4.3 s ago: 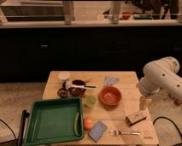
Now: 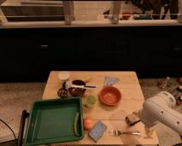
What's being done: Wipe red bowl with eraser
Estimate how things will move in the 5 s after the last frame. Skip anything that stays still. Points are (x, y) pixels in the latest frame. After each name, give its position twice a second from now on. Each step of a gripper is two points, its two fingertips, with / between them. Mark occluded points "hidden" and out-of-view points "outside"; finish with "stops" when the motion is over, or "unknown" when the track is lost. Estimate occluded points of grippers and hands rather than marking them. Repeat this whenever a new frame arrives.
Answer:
robot's right gripper: (151, 135)/(135, 114) (150, 136)/(134, 115) (149, 137)/(133, 117) (149, 134)/(132, 114) (147, 127)/(133, 108) (145, 127)/(133, 108) (147, 130)/(133, 111) (147, 132)/(134, 113) (147, 134)/(134, 114) (147, 136)/(134, 116) (147, 137)/(134, 117)

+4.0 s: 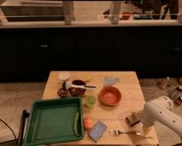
wooden block eraser: (136, 118) (137, 120) (137, 120) (137, 120) (136, 119) (135, 116) (134, 114) (132, 112) (131, 110) (130, 107) (128, 105)
robot's right gripper: (147, 134)/(134, 114) (147, 136)/(134, 116) (147, 137)/(134, 117) (147, 134)/(132, 114) (148, 131)/(133, 112) (144, 125)/(137, 116) (141, 120)/(141, 119) (143, 118)/(142, 117) (142, 116)/(141, 115) (139, 112)/(138, 111) (136, 108)/(135, 107)

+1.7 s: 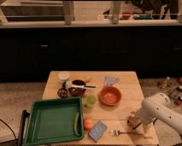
wooden block eraser: (137, 120) (136, 118) (134, 115) (133, 113) (132, 111) (130, 109) (129, 106) (128, 104) (126, 102) (125, 100) (124, 97)
robot's right gripper: (147, 132)/(132, 114) (147, 129)/(134, 113) (142, 123)/(138, 118) (142, 120)/(141, 119) (143, 117)/(142, 116) (140, 114)/(139, 112) (136, 109)/(136, 108) (134, 106)/(133, 105) (130, 102)/(130, 100) (129, 99)/(128, 98) (126, 96)/(125, 95)

